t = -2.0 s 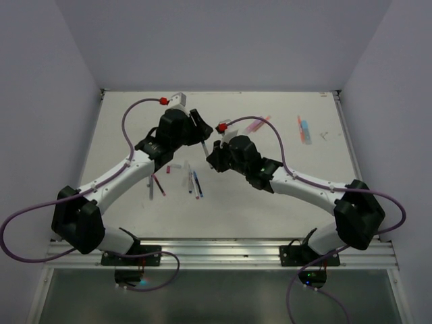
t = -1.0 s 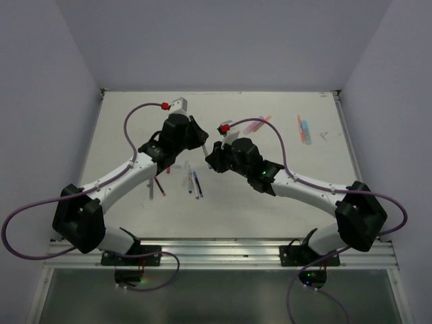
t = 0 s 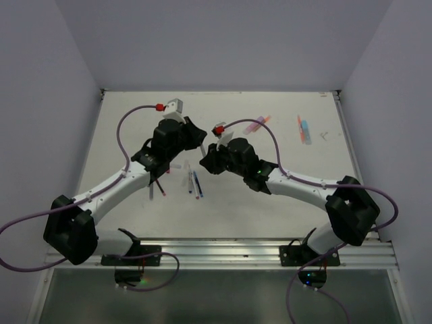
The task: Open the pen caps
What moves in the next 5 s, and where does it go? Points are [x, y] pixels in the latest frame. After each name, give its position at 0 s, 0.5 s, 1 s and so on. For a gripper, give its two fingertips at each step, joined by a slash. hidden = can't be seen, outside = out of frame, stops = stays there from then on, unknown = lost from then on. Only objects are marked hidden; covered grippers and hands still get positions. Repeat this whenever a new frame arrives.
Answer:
white marker pen: [205, 155] [203, 145] [201, 131] [211, 184] [206, 161] [206, 154] stops
green pen cap: hidden hidden hidden [203, 174] [198, 149] [199, 141] [200, 139] [199, 138] hidden hidden hidden
robot's left gripper: [204, 133]/[206, 133] [201, 118]/[204, 117] [194, 103]/[197, 102] [128, 26]/[130, 25] [170, 109]/[187, 102] [193, 125]/[207, 120] [200, 129]/[211, 125] [203, 129]/[208, 126] [203, 127]/[205, 127] [206, 130]/[208, 129] [208, 131]/[210, 131]
robot's right gripper: [201, 162]/[203, 161] [199, 151]/[200, 150] [198, 144]/[200, 142] [215, 193]/[216, 192] [208, 171]/[210, 170] [207, 163]/[209, 162] [205, 160]/[207, 159] [204, 160]/[206, 158] [203, 159]/[205, 158] stops

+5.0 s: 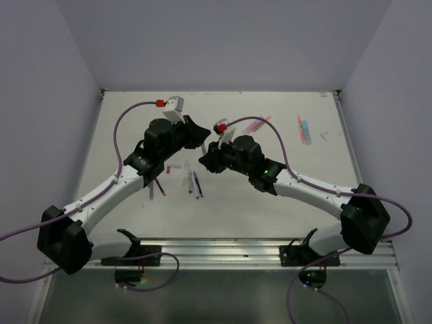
white marker pen: [204, 151] [205, 149] [205, 142] [206, 135] [205, 129] [200, 105] [169, 72] [191, 118] [205, 137] stops
robot's left gripper: [208, 131]/[210, 131] [208, 129]/[209, 129] [208, 117]/[210, 117] [208, 111]/[210, 111] [206, 104]/[208, 105] [190, 62]/[192, 61] [157, 46]/[159, 46] [187, 97]/[189, 97] [205, 112]/[207, 112] [207, 115]/[209, 115] [206, 116]/[210, 116]
robot's right gripper: [200, 159]/[203, 157] [200, 158]/[202, 156] [200, 149]/[202, 148] [201, 145]/[203, 143] [201, 144]/[202, 142] [203, 163]/[204, 162] [213, 185]/[216, 182] [207, 163]/[222, 150] [201, 154]/[214, 143] [202, 149]/[209, 144] [205, 147]/[207, 145]

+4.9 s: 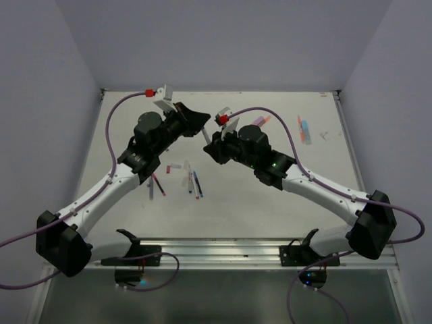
white marker pen: [207, 138] [208, 140] [207, 139] [206, 140] [206, 140] [206, 146] [212, 173] [215, 171] [213, 172] [208, 175] [206, 175]
robot's left gripper: [207, 115]/[209, 115] [203, 120]/[211, 120] [202, 117]/[209, 117] [205, 117]/[209, 117] [207, 119]/[209, 119] [206, 118]/[208, 118] [190, 69]/[192, 68] [179, 85]/[181, 84] [178, 162]/[180, 161] [175, 175]/[177, 174] [175, 177]/[178, 177]
robot's right gripper: [205, 147]/[207, 146] [205, 146]/[206, 145] [204, 147]/[206, 146] [204, 148]/[206, 147] [204, 148]/[206, 147] [203, 149]/[205, 147] [216, 187]/[218, 186] [216, 181]/[218, 180] [216, 187]/[218, 186] [209, 187]/[211, 186] [207, 187]/[209, 186]

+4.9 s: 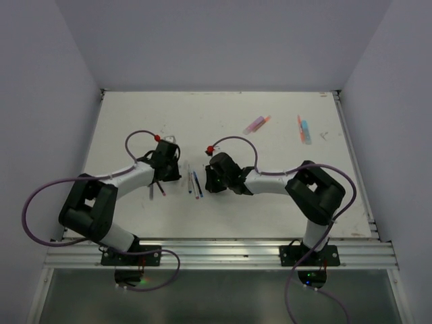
blue highlighter: [306, 134] [306, 134] [306, 134] [306, 134] [306, 134] [308, 134] [308, 134] hidden [276, 148] [249, 146] [229, 145]
blue highlighter cap: [304, 125] [304, 125] [304, 125] [304, 125] hidden hidden hidden hidden hidden hidden [225, 136]
thin orange highlighter: [300, 128] [300, 128] [300, 128] [300, 128] [300, 128] [300, 128] [304, 130] [287, 135] [271, 142] hidden hidden
robot's left gripper: [175, 177]/[177, 176] [171, 175]/[182, 173] [156, 147]/[179, 142] [131, 147]/[157, 142] [131, 153]/[157, 150] [131, 152]/[157, 149] [132, 153]/[158, 150] [134, 153]/[159, 151] [134, 153]/[160, 151] [147, 152]/[171, 150] [181, 133]/[200, 126]
robot's right gripper: [207, 187]/[209, 186] [204, 186]/[206, 185] [199, 186]/[205, 185] [220, 166]/[231, 165] [289, 127]/[301, 131] [303, 136]/[314, 141] [305, 137]/[311, 139] [294, 146]/[297, 147] [274, 152]/[277, 153] [264, 142]/[266, 142] [224, 160]/[227, 159]

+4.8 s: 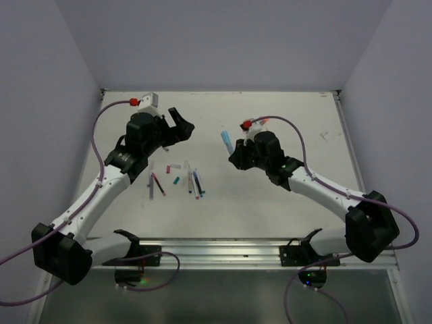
blue highlighter: [229, 145] hidden hidden hidden hidden [210, 153] [211, 149] [212, 146] stops
blue highlighter cap: [225, 136] hidden hidden hidden hidden [205, 144] [207, 141] [208, 138] stops
robot's left gripper: [172, 132]/[193, 126] [197, 137]/[215, 131] [203, 138]/[217, 131] [206, 137]/[212, 134] [206, 136]/[210, 134] [203, 137]/[207, 135] [204, 129]/[208, 128] [206, 129]/[210, 128] [206, 128]/[211, 127] [209, 127]/[215, 125] [210, 127]/[214, 126]
robot's right gripper: [231, 158]/[233, 157] [217, 162]/[220, 160] [215, 161]/[218, 159] [218, 159]/[220, 157] [214, 161]/[220, 157] [221, 150]/[239, 142] [210, 166]/[222, 156] [209, 159]/[215, 154] [210, 158]/[213, 155] stops

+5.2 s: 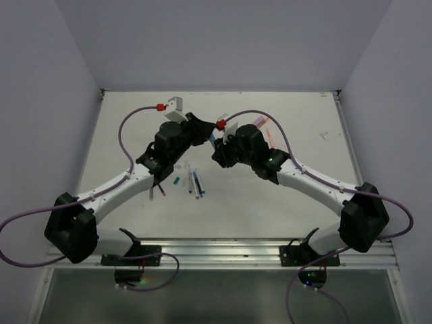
blue highlighter: [214, 144] [216, 145] [216, 145] [216, 145] [217, 144] [218, 144] [218, 145] [221, 154] [224, 171] hidden [205, 180]
blue highlighter cap: [211, 136] hidden hidden hidden hidden hidden hidden [203, 104] [183, 80] hidden [192, 151]
robot's left gripper: [211, 125]/[215, 124] [214, 126]/[218, 126] [214, 128]/[217, 127] [214, 125]/[217, 125] [214, 126]/[219, 126] [217, 126]/[220, 126] [215, 123]/[218, 123] [190, 75]/[194, 74] [182, 78]/[186, 77] [187, 135]/[191, 134] [195, 146]/[199, 145]
robot's right gripper: [213, 156]/[217, 153] [212, 156]/[218, 151] [214, 152]/[218, 148] [214, 155]/[217, 153] [216, 156]/[220, 153] [217, 154]/[220, 151] [215, 153]/[219, 149] [222, 174]/[225, 171] [222, 179]/[226, 177] [214, 180]/[218, 178] [207, 185]/[212, 183]

